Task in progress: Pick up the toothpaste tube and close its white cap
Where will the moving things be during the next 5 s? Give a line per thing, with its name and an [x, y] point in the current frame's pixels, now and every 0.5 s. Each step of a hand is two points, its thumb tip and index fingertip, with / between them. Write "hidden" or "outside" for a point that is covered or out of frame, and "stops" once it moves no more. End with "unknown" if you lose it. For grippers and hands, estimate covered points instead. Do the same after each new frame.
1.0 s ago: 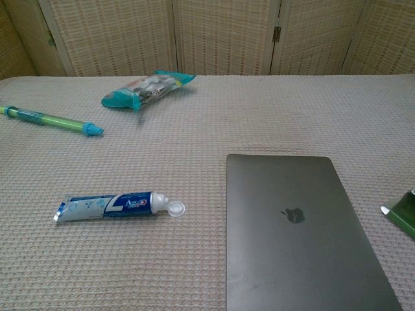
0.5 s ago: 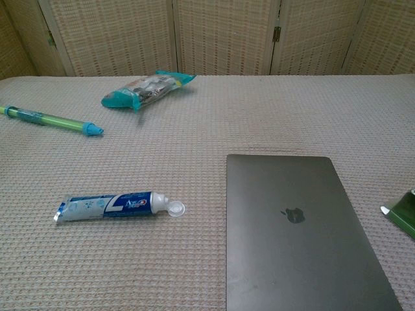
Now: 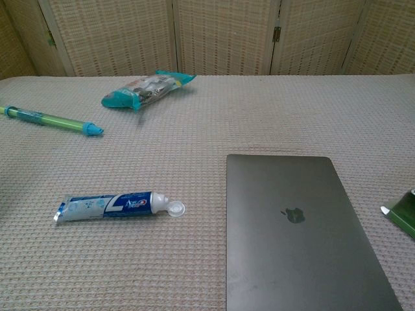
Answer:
blue toothpaste tube with white cap: [117, 206] [117, 206] [117, 206] [117, 205] [115, 201] [119, 198] [118, 181] [131, 123] [159, 84] [175, 83] [171, 92]
left robot hand: outside [49, 182]/[91, 115] [92, 209]/[140, 145] [102, 222]/[147, 163] [95, 216]/[120, 182] [101, 209]/[113, 187] [103, 193]/[109, 175] [116, 143]/[118, 119] [137, 113]/[140, 80] [152, 111]/[156, 78] [153, 125]/[156, 88]
right robot hand: outside outside outside outside outside outside outside outside [307, 90]/[286, 3] [246, 86]/[228, 0] [231, 69]/[213, 0]

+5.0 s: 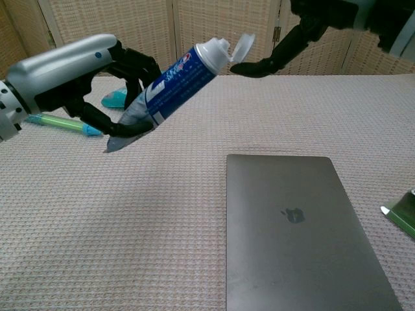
blue toothpaste tube with white cap: [171, 92] [164, 100] [151, 98] [155, 91] [159, 89] [162, 90] [161, 90] [149, 101] [120, 131] [87, 167] [87, 174]
left robot hand: [153, 125]/[156, 88] [147, 133]/[150, 95] [136, 132]/[137, 93] [141, 126]/[141, 87] [144, 124]/[144, 85] [146, 124]/[147, 84] [145, 124]/[146, 85] [132, 131]/[135, 96] [107, 151]/[112, 124] [70, 168]/[87, 141] [54, 144]/[74, 111]
right robot hand: [231, 69]/[213, 0] [227, 67]/[208, 0] [233, 86]/[204, 4] [190, 93]/[148, 5] [156, 85]/[122, 1] [130, 78]/[107, 3] [119, 83]/[101, 13] [149, 67]/[132, 11] [226, 29]/[210, 0] [319, 58]/[301, 3] [391, 84]/[364, 17]

